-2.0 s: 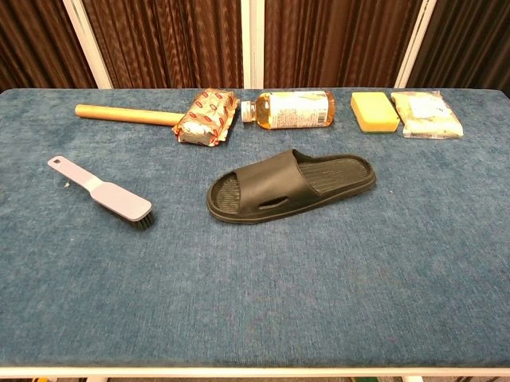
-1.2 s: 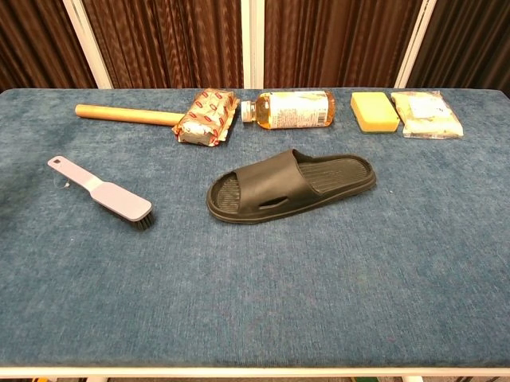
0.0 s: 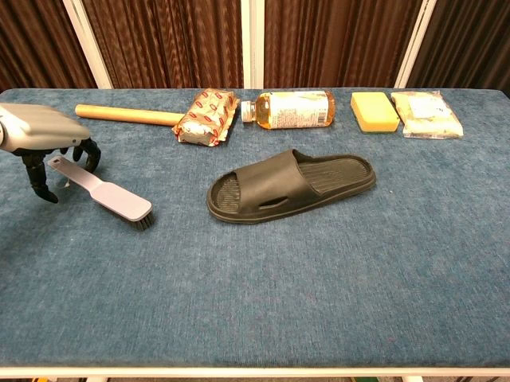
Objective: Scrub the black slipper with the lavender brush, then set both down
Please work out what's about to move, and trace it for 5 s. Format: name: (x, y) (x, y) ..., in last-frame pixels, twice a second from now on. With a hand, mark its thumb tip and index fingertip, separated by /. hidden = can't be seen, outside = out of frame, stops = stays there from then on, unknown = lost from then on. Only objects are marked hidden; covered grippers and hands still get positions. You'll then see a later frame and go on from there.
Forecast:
lavender brush: (107, 193) (108, 195) (108, 197) (107, 197) (108, 189) (117, 137) (104, 63) (74, 5) (124, 40) (163, 125) (196, 146)
left robot hand: (57, 201)/(88, 172) (58, 209)/(82, 180) (60, 211)/(83, 181) (70, 189)/(78, 181) (73, 179)/(80, 170) (74, 148)/(79, 143) (75, 92)/(81, 93) (74, 41)/(79, 45) (95, 88)/(92, 85) (129, 151)/(124, 149) (160, 165)/(154, 159)
right robot hand: outside outside outside outside outside outside outside outside (478, 173)/(422, 95) (386, 193)/(335, 130) (355, 196)/(312, 151)

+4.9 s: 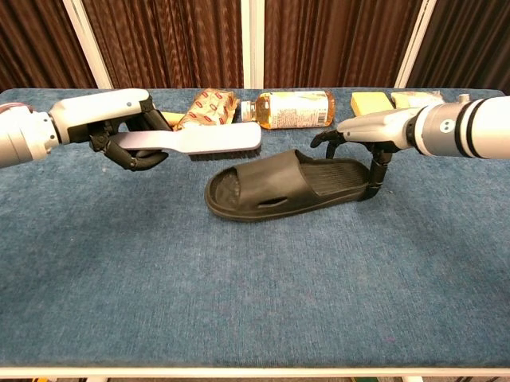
lavender brush: (191, 141) (217, 168) (212, 179) (198, 157) (209, 172) (193, 148) (215, 176) (201, 150) (171, 141) (154, 172) (143, 187)
black slipper: (286, 186) (272, 193) (273, 195) (272, 194) (271, 195) (270, 195) (273, 197) (274, 197) (277, 199) stops
left robot hand: (155, 162)/(149, 155) (177, 180)/(175, 175) (174, 178)/(175, 172) (159, 160)/(162, 155) (172, 173)/(174, 168) (157, 151)/(156, 146) (175, 175)/(178, 170) (165, 158)/(164, 154) (136, 149)/(135, 140) (123, 175)/(141, 134) (69, 158)/(98, 101)
right robot hand: (359, 198)/(312, 146) (339, 189)/(315, 174) (340, 193)/(315, 176) (339, 193)/(314, 177) (338, 195)/(314, 177) (337, 197)/(314, 180) (339, 197)/(317, 181) (343, 197)/(314, 173) (370, 180)/(316, 125) (456, 105)/(411, 60) (507, 60)/(468, 22)

